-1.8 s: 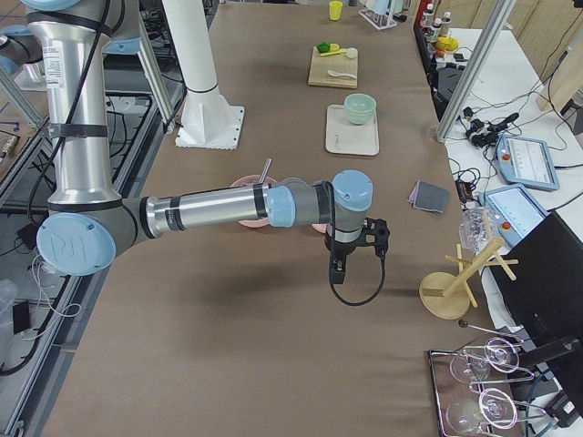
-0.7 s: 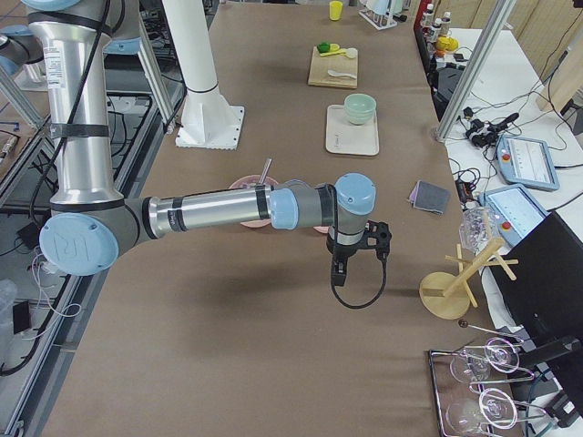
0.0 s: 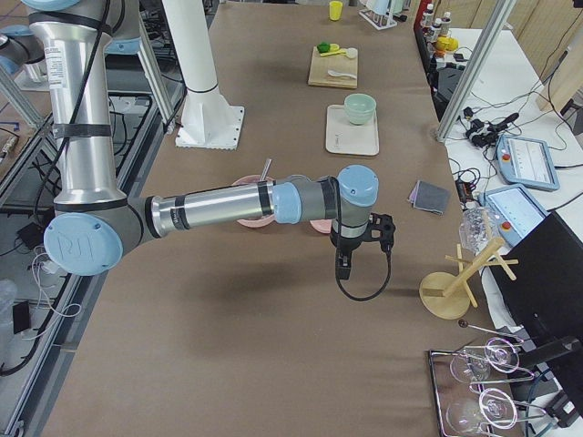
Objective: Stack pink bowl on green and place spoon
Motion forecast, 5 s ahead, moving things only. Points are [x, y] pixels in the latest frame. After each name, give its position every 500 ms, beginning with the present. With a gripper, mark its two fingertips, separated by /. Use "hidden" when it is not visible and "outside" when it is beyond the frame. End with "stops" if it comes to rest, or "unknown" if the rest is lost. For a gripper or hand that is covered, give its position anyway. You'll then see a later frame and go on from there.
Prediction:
robot's right gripper: [341, 245]/[341, 275] [343, 244]/[343, 274] [343, 242]/[344, 272] [344, 241]/[344, 271] [344, 241]/[345, 270] [344, 241]/[345, 270] [345, 241]/[345, 270] [345, 239]/[346, 268] [345, 236]/[345, 265] [352, 225]/[353, 253] [369, 208]/[372, 234]

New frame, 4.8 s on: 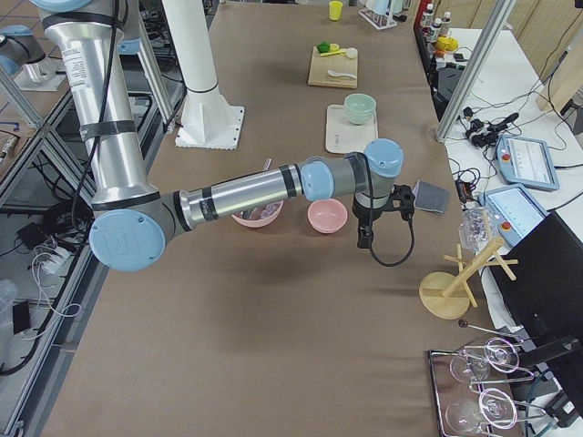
small pink bowl: [327, 216] [327, 216] [327, 216] [327, 216] [327, 216] [327, 216] [327, 216] [334, 204] [344, 187] [352, 171] [358, 162]
robot's left gripper: outside outside outside outside outside/[337, 3] outside/[337, 4] outside/[337, 5] outside/[338, 5] [352, 12]/[349, 18] [352, 42]/[349, 50] [347, 59]/[345, 67]
robot's right gripper: [361, 215]/[363, 243] [378, 200]/[382, 226] [375, 201]/[374, 226] [344, 199]/[343, 223] [328, 206]/[327, 229] [324, 214]/[323, 237] [324, 219]/[324, 236] [324, 225]/[324, 226] [338, 199]/[338, 200] [351, 184]/[351, 185] [360, 170]/[360, 171]

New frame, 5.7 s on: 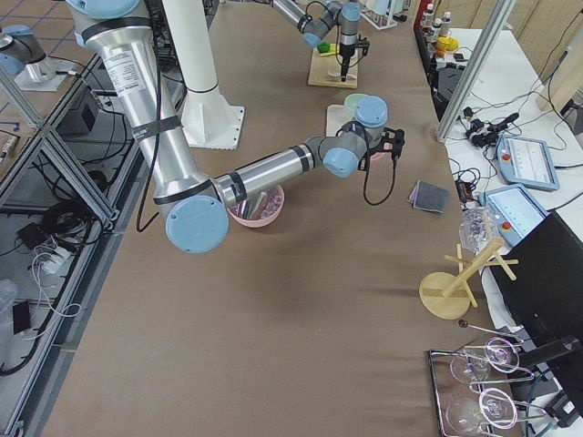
small pink bowl: [367, 147] [367, 147] [367, 147] [367, 148] [367, 149] [367, 150] [369, 144] [372, 131] [376, 119] [375, 108] [371, 98]
white spoon: [341, 75] [341, 75] [341, 75] [341, 75] [341, 75] [341, 75] [343, 70] [346, 62] [349, 53] [351, 48] [352, 46]
robot's left gripper: [344, 74]/[341, 82] [344, 74]/[342, 81] [344, 74]/[342, 80] [345, 74]/[343, 79] [345, 73]/[344, 78] [345, 74]/[343, 78] [344, 75]/[343, 79] [344, 74]/[344, 76] [350, 59]/[349, 60] [354, 49]/[354, 50] [355, 47]/[355, 48]
robot's right gripper: [364, 161]/[364, 162] [364, 161]/[364, 162] [364, 162]/[364, 162] [364, 162]/[364, 163] [364, 162]/[364, 163] [364, 163]/[364, 164] [364, 163]/[364, 164] [364, 162]/[364, 163] [369, 143]/[369, 144] [372, 115]/[372, 116] [366, 99]/[366, 100]

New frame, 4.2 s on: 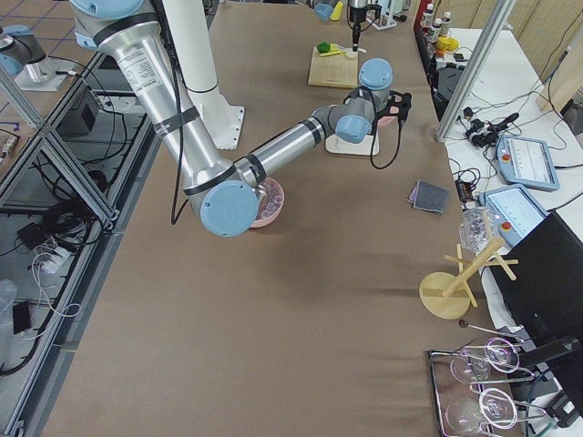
small pink bowl: [377, 113] [373, 103] [368, 94] [364, 88] [361, 94] [360, 96] stops
white spoon: [351, 49] [352, 47] [353, 45] [353, 44] [353, 45] [352, 45] [352, 46] [353, 46] [356, 46] [362, 50] [361, 66]
robot's left gripper: [352, 52]/[352, 53] [355, 47]/[355, 48] [355, 47]/[355, 48] [355, 47]/[355, 49] [355, 48]/[355, 49] [355, 48]/[355, 49] [355, 48]/[355, 49] [355, 48]/[355, 49] [357, 48]/[357, 49] [366, 49]/[365, 50] [365, 66]/[364, 67]
robot's right gripper: [372, 128]/[372, 130] [370, 106]/[370, 107] [365, 95]/[365, 96] [362, 101]/[362, 102] [358, 103]/[358, 104] [357, 104]/[357, 104] [356, 105]/[356, 105] [357, 103]/[356, 107] [359, 93]/[356, 112] [366, 95]/[364, 115] [371, 112]/[369, 133]

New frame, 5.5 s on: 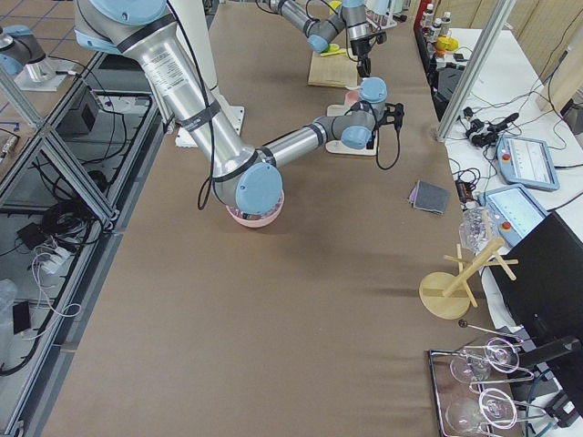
white spoon: [361, 80] hidden hidden hidden hidden [370, 104] stops
robot's left gripper: [367, 85]/[366, 86] [371, 93]/[370, 94] [374, 94]/[373, 95] [375, 92]/[372, 96] [379, 77]/[375, 82] [371, 51]/[369, 56] [360, 12]/[360, 18] outside outside outside outside
robot's right gripper: [371, 124]/[370, 145] [372, 125]/[370, 147] [372, 125]/[370, 147] [372, 125]/[370, 147] [379, 132]/[377, 154] [382, 173]/[383, 196] [363, 231]/[367, 256] [344, 263]/[348, 291] [323, 283]/[324, 313] [326, 276]/[327, 308] [330, 267]/[329, 299]

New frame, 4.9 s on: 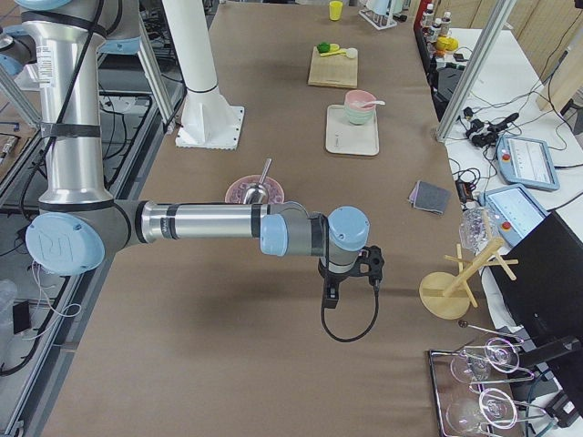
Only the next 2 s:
robot's right gripper: [329, 268]/[328, 299] [333, 263]/[331, 295] [335, 260]/[333, 291] stops

